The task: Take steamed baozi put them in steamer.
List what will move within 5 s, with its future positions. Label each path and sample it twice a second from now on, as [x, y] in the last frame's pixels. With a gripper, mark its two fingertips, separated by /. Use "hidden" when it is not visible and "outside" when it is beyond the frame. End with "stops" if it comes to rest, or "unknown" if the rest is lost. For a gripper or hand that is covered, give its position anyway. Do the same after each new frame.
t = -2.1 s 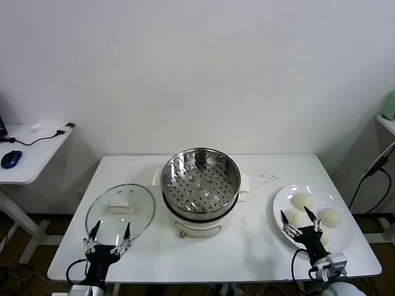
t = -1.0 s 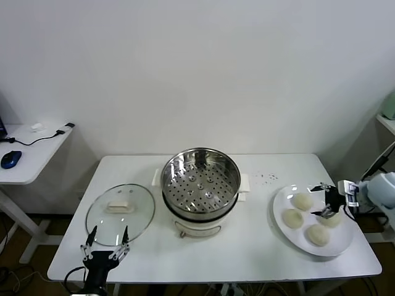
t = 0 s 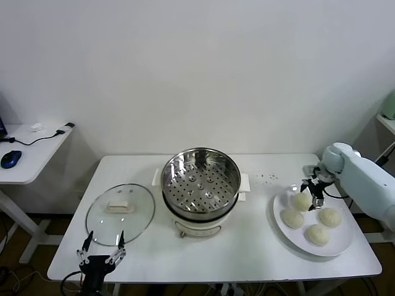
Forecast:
white baozi: [302, 201] [302, 201] [302, 201] [296, 188] [266, 153] [218, 148] [203, 162] [200, 168] stops
robot's left gripper: [91, 231]/[121, 231] [91, 232]/[121, 232] [91, 235]/[121, 234] [91, 236]/[121, 235] [91, 238]/[121, 238] [93, 238]/[123, 238] [91, 240]/[121, 240] [92, 241]/[122, 241] stops
robot's right gripper: [304, 193]/[311, 212] [302, 195]/[309, 211] [303, 197]/[309, 211] [295, 178]/[304, 191] [251, 143]/[265, 151] [206, 150]/[222, 151] [196, 164]/[212, 165] [194, 169]/[214, 169] [201, 154]/[224, 157] [245, 139]/[261, 156] [293, 181]/[302, 203]

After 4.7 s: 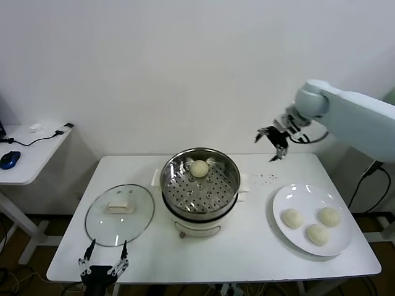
white baozi: [293, 218] [293, 218] [293, 218] [293, 218] [294, 217] [282, 173] [226, 144] [202, 165] [183, 182] [183, 184] [183, 187]
robot's left gripper: [94, 239]/[124, 240] [94, 241]/[125, 242] [93, 244]/[123, 245] [93, 245]/[124, 246] [93, 245]/[124, 246] [98, 241]/[128, 243] [102, 238]/[132, 240] [100, 241]/[130, 242] stops
robot's right gripper: [269, 152]/[281, 172] [299, 193]/[306, 214] [294, 209]/[300, 229] [292, 213]/[297, 229] [293, 210]/[297, 224] [277, 162]/[279, 175] [220, 143]/[223, 156] [191, 165]/[194, 178] [183, 180]/[186, 194] [184, 177]/[188, 197] [210, 158]/[217, 178]

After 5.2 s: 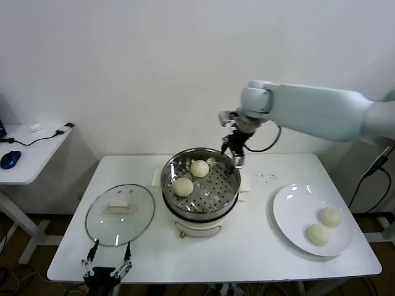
white baozi: [318, 234] [318, 234] [318, 234] [318, 234] [317, 233] [314, 226] [289, 181] [242, 162] [207, 176] [202, 198] [204, 203]
robot's left gripper: [98, 240]/[128, 241] [97, 241]/[128, 242] [98, 243]/[128, 244] [98, 244]/[128, 245] [99, 243]/[129, 245] [99, 243]/[129, 245] [101, 242]/[131, 244] [96, 243]/[127, 246] [92, 242]/[123, 245] [93, 245]/[123, 248] [95, 247]/[125, 250]
robot's right gripper: [233, 156]/[241, 176] [287, 186]/[295, 208] [316, 215]/[325, 238] [318, 223]/[327, 246] [317, 227]/[324, 245] [315, 223]/[321, 237] [284, 173]/[296, 184] [230, 150]/[246, 153] [198, 181]/[213, 181] [197, 202]/[213, 200] [195, 205]/[219, 202]

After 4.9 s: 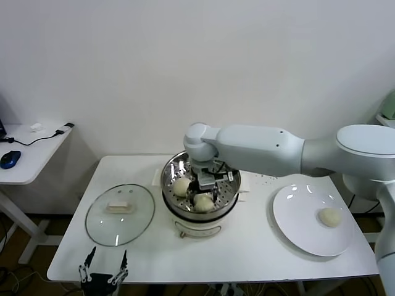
white baozi: [330, 217] [330, 217] [330, 217] [330, 217] [330, 217] [330, 217] [329, 217] [310, 199] [279, 170] [247, 148] [224, 162]
robot's left gripper: [95, 247]/[125, 249] [95, 245]/[125, 249] [99, 243]/[129, 247] [100, 245]/[130, 249] [99, 249]/[129, 252] [99, 250]/[128, 253] [99, 251]/[128, 254] [100, 251]/[129, 255] [105, 250]/[134, 254] [108, 249]/[137, 253] [108, 248]/[137, 252]
robot's right gripper: [196, 206]/[217, 203] [196, 187]/[221, 189] [243, 151]/[258, 169] [304, 177]/[312, 198] [330, 201]/[336, 222] [334, 208]/[341, 229] [331, 211]/[336, 227] [331, 211]/[335, 224] [301, 174]/[304, 186] [250, 144]/[252, 156] [227, 158]/[230, 170]

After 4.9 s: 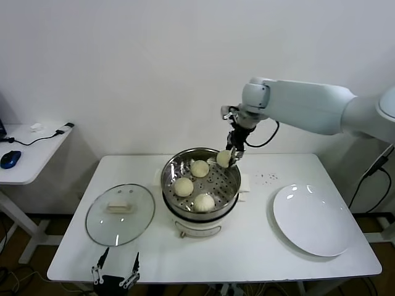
white baozi: [225, 158] [219, 176] [218, 182] stops
robot's left gripper: [108, 247]/[137, 251] [108, 250]/[137, 254] [109, 251]/[138, 255] [107, 251]/[136, 255] [101, 248]/[131, 251] [94, 244]/[124, 247] [88, 237]/[118, 242] [92, 222]/[110, 236] [103, 205]/[111, 219] [111, 197]/[115, 211] [112, 190]/[116, 204]
robot's right gripper: [230, 155]/[233, 167] [223, 172]/[226, 184] [220, 176]/[225, 194] [222, 164]/[226, 183] [232, 139]/[232, 159] [249, 133]/[238, 150] [266, 150]/[249, 162] [286, 174]/[267, 180] [294, 186]/[273, 190] [296, 189]/[275, 193] [297, 191]/[275, 196]

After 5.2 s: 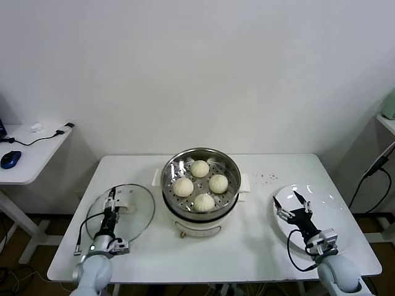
glass lid with white handle: [120, 215] [120, 215] [112, 212] [93, 206] [95, 193] [135, 186] [175, 179] [201, 176] [201, 179] stops
robot's left gripper: [112, 187]/[116, 201] [116, 192]/[118, 198] [113, 192]/[114, 194] [90, 184]/[90, 186] [83, 166]/[84, 168] [129, 146]/[130, 148] [179, 145]/[180, 147] [196, 149]/[196, 151] [197, 154]/[197, 156] stops
robot's right gripper: [297, 192]/[276, 197] [299, 191]/[278, 196] [300, 190]/[279, 194] [301, 186]/[279, 191] [299, 182]/[278, 187] [302, 179]/[281, 184] [307, 179]/[286, 184] [311, 180]/[289, 184] stops

